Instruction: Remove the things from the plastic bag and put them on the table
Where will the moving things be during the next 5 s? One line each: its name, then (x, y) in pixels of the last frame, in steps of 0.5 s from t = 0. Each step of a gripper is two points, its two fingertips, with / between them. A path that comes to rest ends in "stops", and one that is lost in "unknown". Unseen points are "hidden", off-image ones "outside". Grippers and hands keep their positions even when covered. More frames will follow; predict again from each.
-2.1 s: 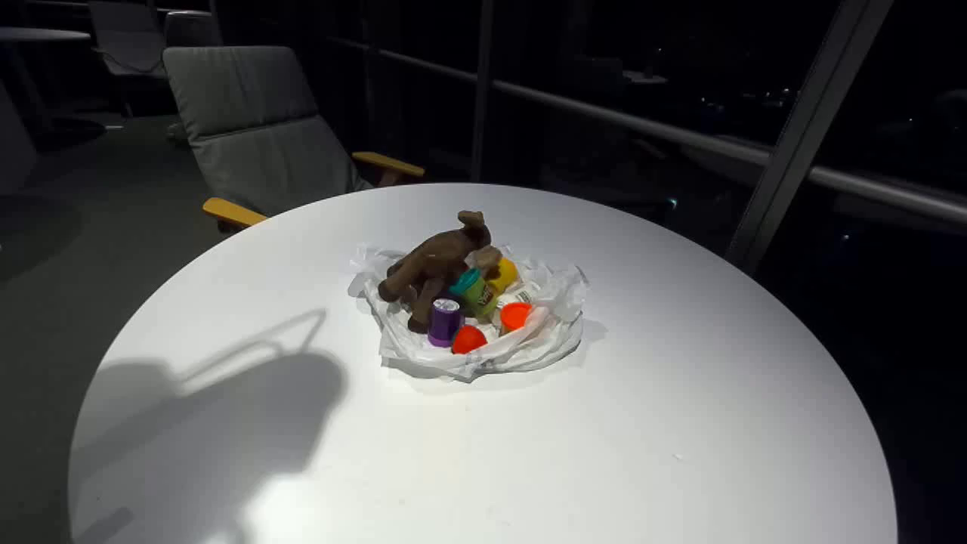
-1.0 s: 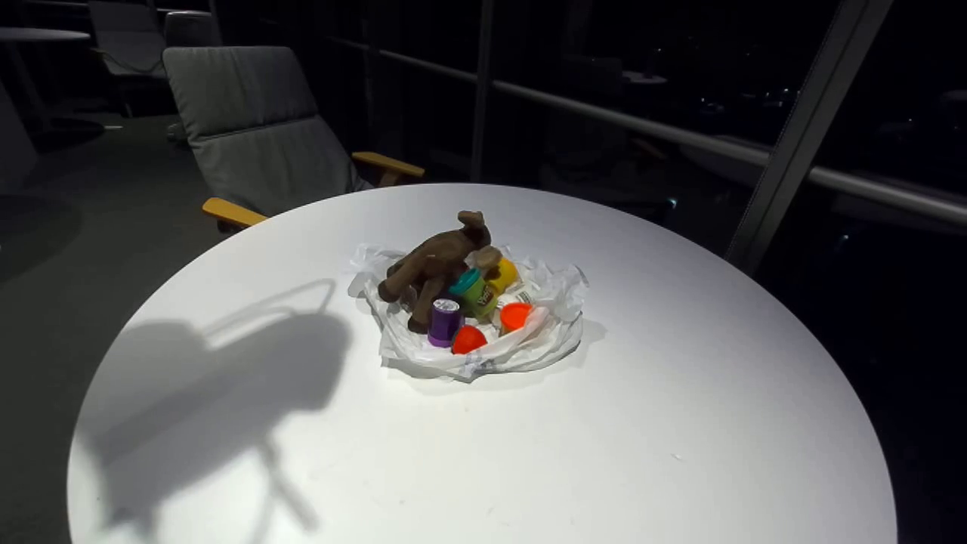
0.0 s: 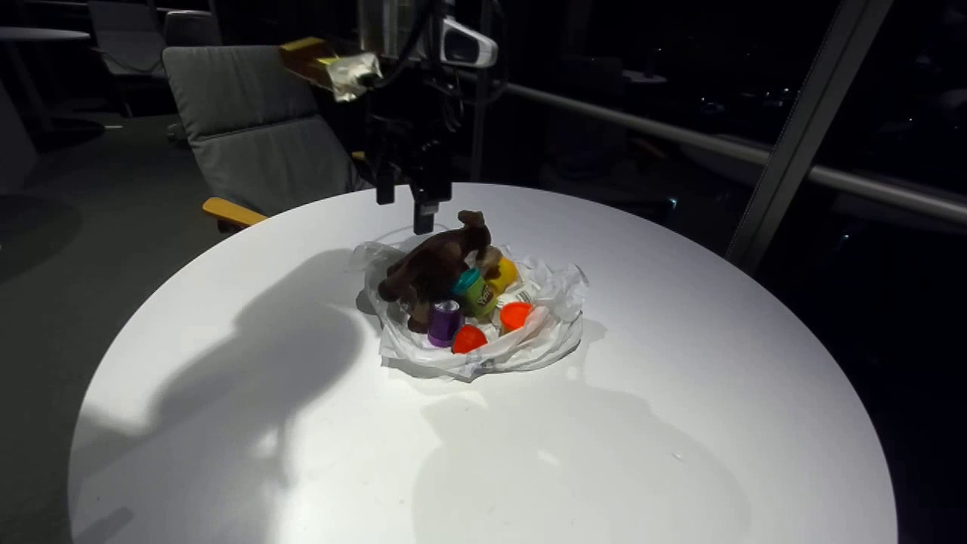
brown plush moose: (437, 267) (437, 269) (433, 262) (429, 251) (352, 216) (279, 273) (265, 304) (266, 317) stops
gripper: (424, 232)/(388, 206) (463, 252)/(429, 229) (458, 258)/(440, 247) (444, 241)/(441, 240) (374, 192)/(371, 190) (288, 244)/(285, 242) (287, 293)/(277, 283) (368, 245)/(342, 215) (423, 260)/(391, 230) (426, 288)/(397, 258) (440, 299)/(415, 273)

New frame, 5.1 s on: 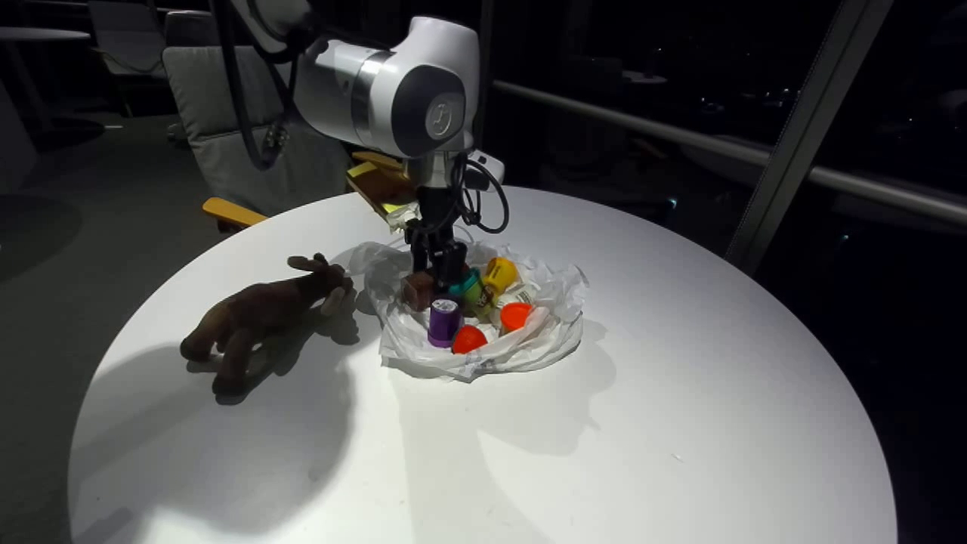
spice bottle with red cap: (435, 284) (436, 271) (418, 255) (364, 287) (307, 355) (297, 373) stops
gripper: (441, 296)/(421, 274) (442, 287)/(428, 272) (428, 245)/(414, 229) (371, 297)/(357, 278) (300, 367)/(288, 345) (300, 379)/(287, 356) (382, 280)/(360, 243) (472, 263)/(448, 230) (479, 293)/(457, 261) (474, 307)/(458, 283) (471, 296)/(460, 278)

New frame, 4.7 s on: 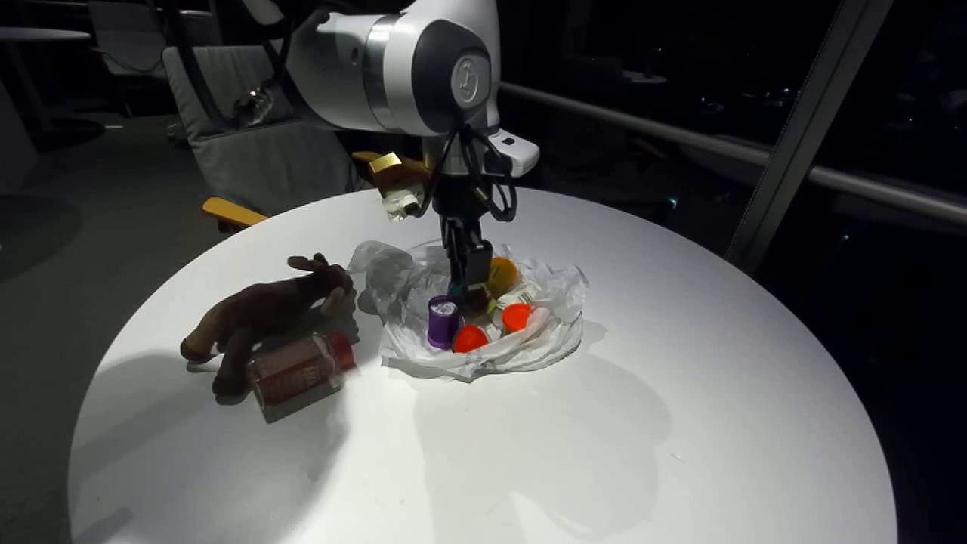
Play-Doh tub with teal lid: (468, 295) (464, 275) (438, 267) (396, 298) (365, 313) (352, 350) (354, 381) stops
gripper: (472, 301)/(460, 283) (466, 281)/(455, 263) (438, 270)/(435, 247) (391, 304)/(394, 274) (367, 310)/(370, 276) (340, 369)/(347, 331) (342, 395)/(354, 339) (393, 322)/(394, 263) (478, 283)/(456, 241) (486, 266)/(457, 230) (445, 292)/(420, 255)

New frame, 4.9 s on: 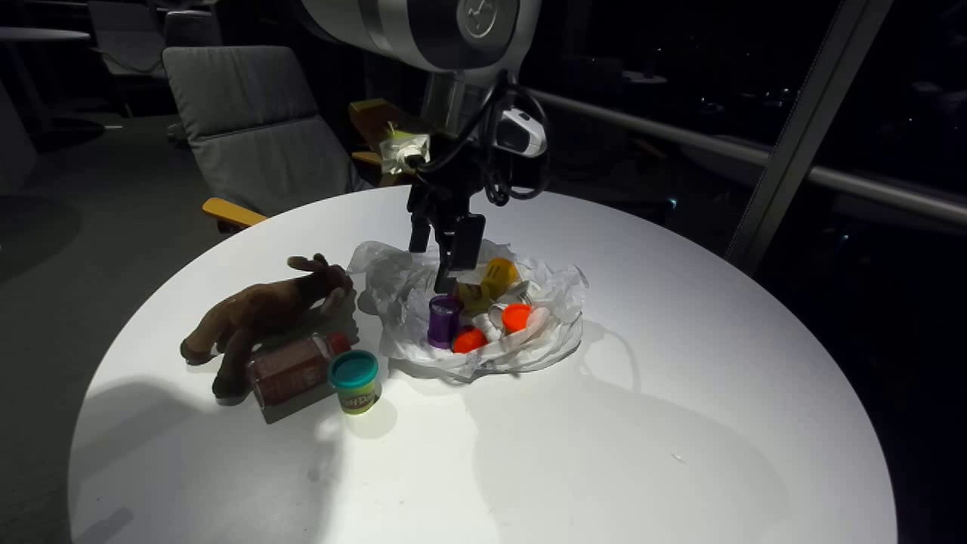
purple tub: (444, 322) (444, 322) (444, 322) (444, 322) (444, 320) (448, 309) (445, 323) (450, 350) (458, 379) (464, 399) (464, 399)
gripper: (445, 291)/(419, 254) (446, 292)/(421, 255) (451, 312)/(425, 274) (458, 342)/(432, 304) (459, 337)/(443, 312) (464, 328)/(451, 309) (461, 335)/(449, 312) (468, 420)/(457, 388) (486, 419)/(469, 376) (487, 339)/(458, 293) (456, 299)/(427, 265)

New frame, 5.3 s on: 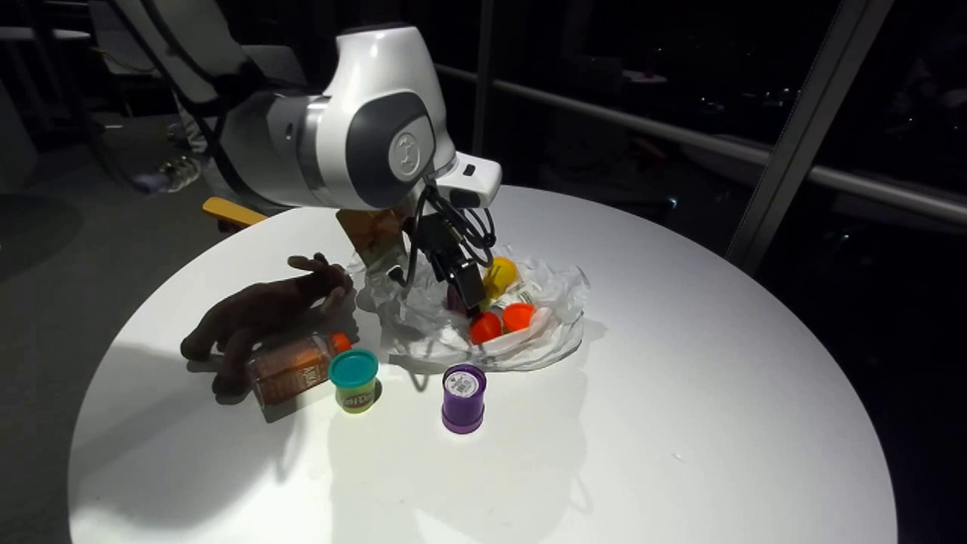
Play-Doh tub with pink lid: (468, 298) (469, 296) (470, 295) (461, 302) (437, 355) (394, 415) (376, 456) (384, 470) stops
gripper: (471, 313)/(443, 281) (484, 311)/(460, 284) (484, 305)/(471, 290) (479, 309)/(468, 291) (454, 382)/(446, 353) (405, 426)/(400, 393) (391, 483)/(389, 446) (428, 412)/(416, 351) (445, 283)/(416, 252) (497, 285)/(462, 263) (517, 280)/(481, 263)

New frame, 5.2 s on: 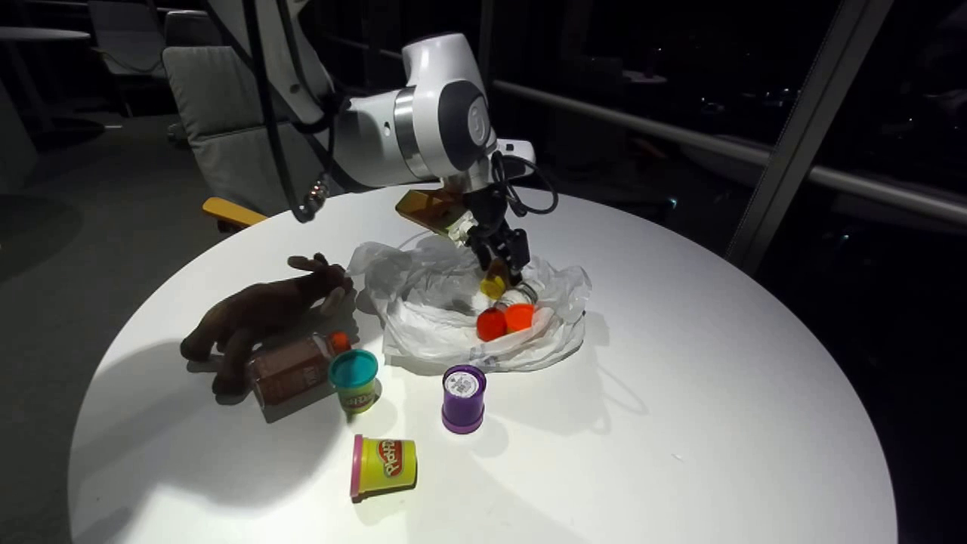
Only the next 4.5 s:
yellow tub: (499, 278) (502, 278) (499, 266) (501, 272) (495, 302) (503, 319) (534, 345) (552, 388) (560, 421) (559, 416)
gripper: (517, 283)/(488, 269) (517, 282)/(497, 273) (514, 268)/(494, 259) (516, 278)/(496, 264) (506, 317)/(488, 299) (514, 325)/(498, 304) (548, 351)/(533, 323) (566, 405)/(552, 370) (582, 407)/(563, 351) (518, 294)/(504, 244)

